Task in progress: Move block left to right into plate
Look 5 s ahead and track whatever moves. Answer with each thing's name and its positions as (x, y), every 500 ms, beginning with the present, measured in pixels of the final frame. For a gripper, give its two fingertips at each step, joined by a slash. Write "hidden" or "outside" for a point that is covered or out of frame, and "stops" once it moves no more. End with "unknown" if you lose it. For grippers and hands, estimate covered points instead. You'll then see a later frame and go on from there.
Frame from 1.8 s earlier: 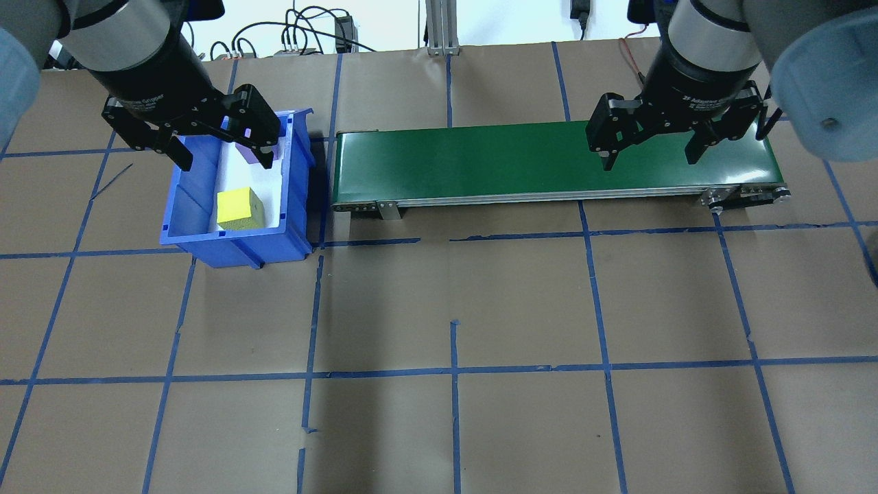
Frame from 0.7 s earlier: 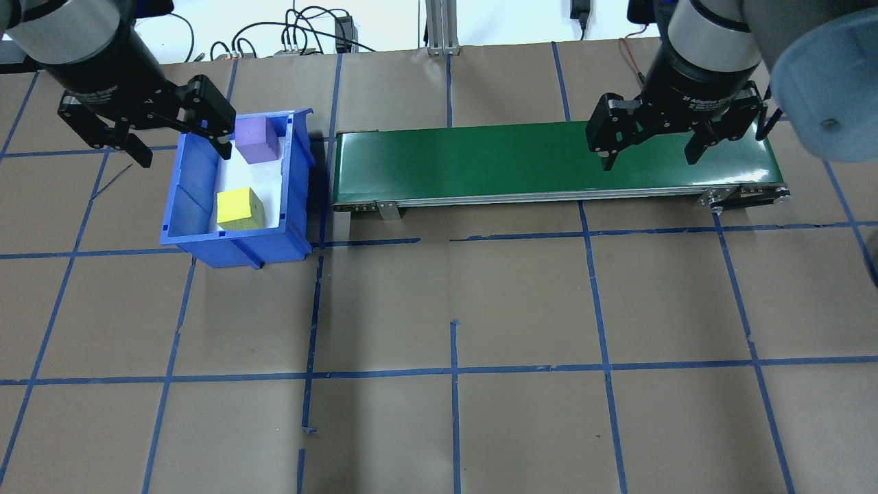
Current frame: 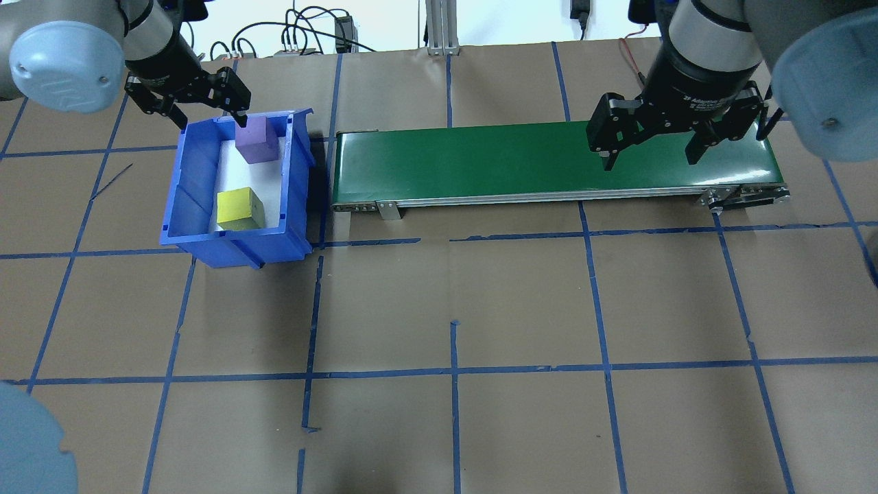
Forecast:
purple block: (257, 139) (257, 139) (257, 139) (257, 140) (254, 138) (243, 127) (278, 129) (351, 150) (380, 166) (392, 163) (413, 161)
robot's left gripper: (188, 124)/(243, 123) (213, 121)/(261, 122) (228, 126)/(274, 126) (249, 142)/(277, 142) (254, 138)/(270, 138) (235, 123)/(253, 124) (275, 124)/(296, 123) (357, 151)/(378, 152) (358, 160)/(405, 164) (358, 147)/(406, 149) (368, 121)/(420, 113)

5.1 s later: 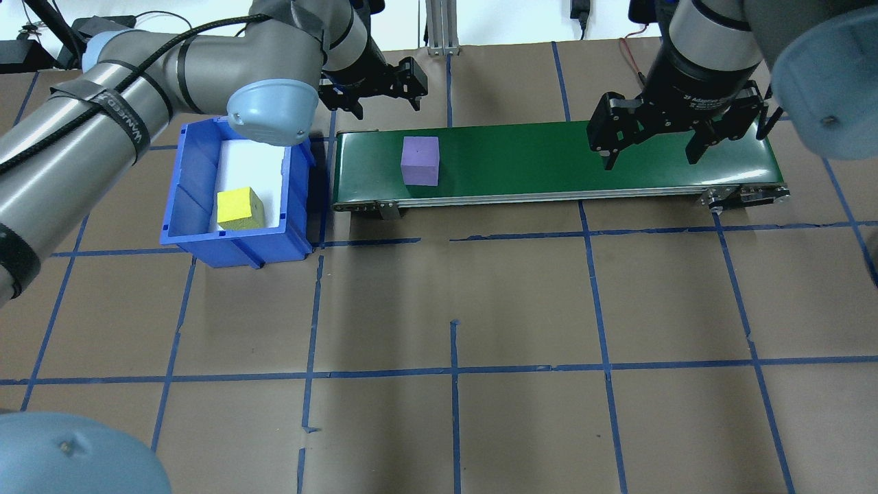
purple block: (420, 161) (439, 159) (458, 159) (476, 157) (494, 156) (513, 156) (532, 155) (551, 154) (570, 153) (589, 152) (607, 151)
yellow block: (240, 210) (240, 210) (240, 210) (240, 210) (240, 210) (238, 201) (232, 170) (246, 126) (315, 127) (366, 150) (385, 156)
robot's left gripper: (362, 115)/(415, 107) (279, 107)/(332, 99) (205, 147)/(259, 141) (199, 183)/(252, 180) (216, 201)/(264, 198) (238, 212)/(263, 210) (229, 184)/(255, 182) (232, 117)/(261, 116) (314, 116)/(342, 115) (349, 142)/(394, 143) (355, 144)/(403, 145)
robot's right gripper: (608, 163)/(686, 158) (608, 163)/(686, 158) (608, 163)/(687, 158) (628, 145)/(707, 144) (686, 111)/(764, 114) (703, 105)/(766, 110) (696, 113)/(741, 122) (684, 121)/(721, 128) (679, 114)/(714, 123) (680, 115)/(716, 130) (685, 123)/(723, 142)

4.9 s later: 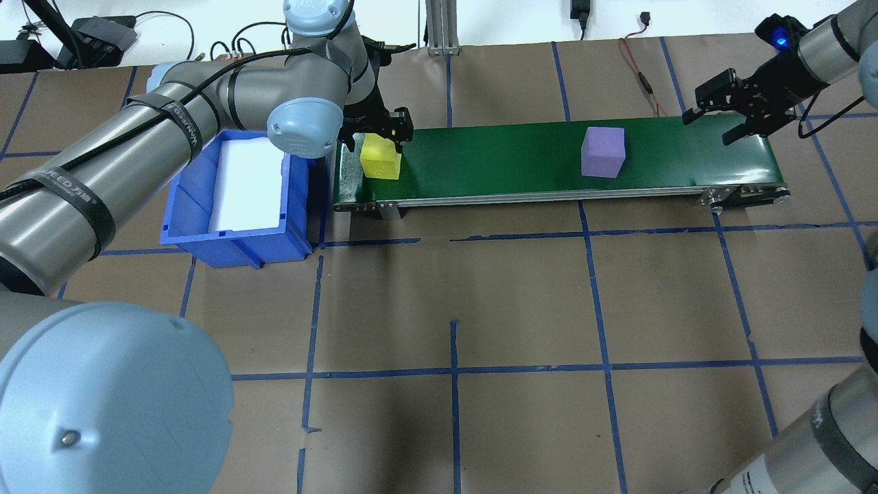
purple block: (602, 151) (621, 151) (640, 150) (659, 149) (677, 148) (698, 147) (712, 147) (728, 146) (785, 153) (845, 162) hidden
yellow block: (380, 156) (398, 154) (417, 153) (435, 152) (453, 151) (472, 150) (490, 150) (508, 149) (526, 148) (544, 147) (563, 146)
robot's left gripper: (353, 146)/(401, 147) (371, 121)/(424, 121) (318, 125)/(384, 124) (231, 184)/(307, 182) (203, 173)/(278, 169) (179, 148)/(253, 141) stops
robot's right gripper: (685, 121)/(723, 140) (685, 125)/(724, 144) (684, 126)/(722, 144) (684, 127)/(722, 145) (683, 127)/(721, 146) (686, 132)/(725, 149) (688, 137)/(720, 150) (705, 152)/(720, 157) (749, 148)/(766, 148) (877, 188)/outside outside

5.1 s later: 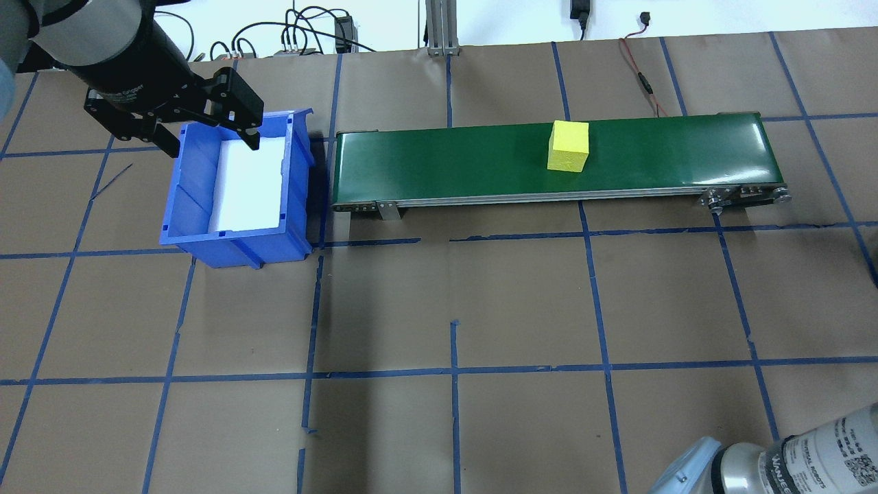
yellow block: (568, 145) (586, 145) (603, 144) (624, 143) (643, 143) (663, 142) (682, 140) (700, 140) (714, 141) (765, 145) (846, 173)
robot's right gripper: outside outside (844, 168)/outside (737, 121)/(780, 139) (703, 115)/(742, 137) (694, 112)/(731, 135) (684, 112)/(722, 136) (683, 116)/(721, 138) (694, 142)/(712, 151) (742, 152)/(761, 156) (873, 212)/outside

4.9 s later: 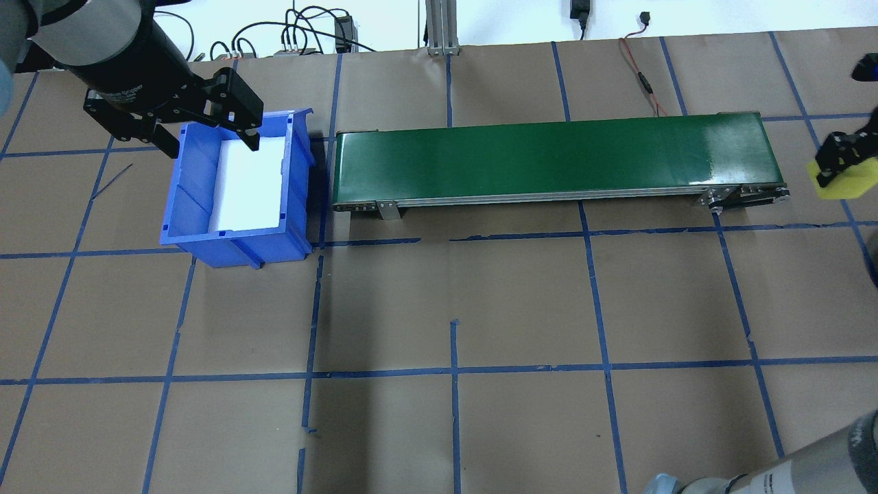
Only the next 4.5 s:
robot's right gripper: (829, 186)/(850, 186) outside outside outside outside outside (737, 216)/(804, 217) (615, 187)/(690, 176) (583, 176)/(659, 167) (588, 173)/(662, 165)

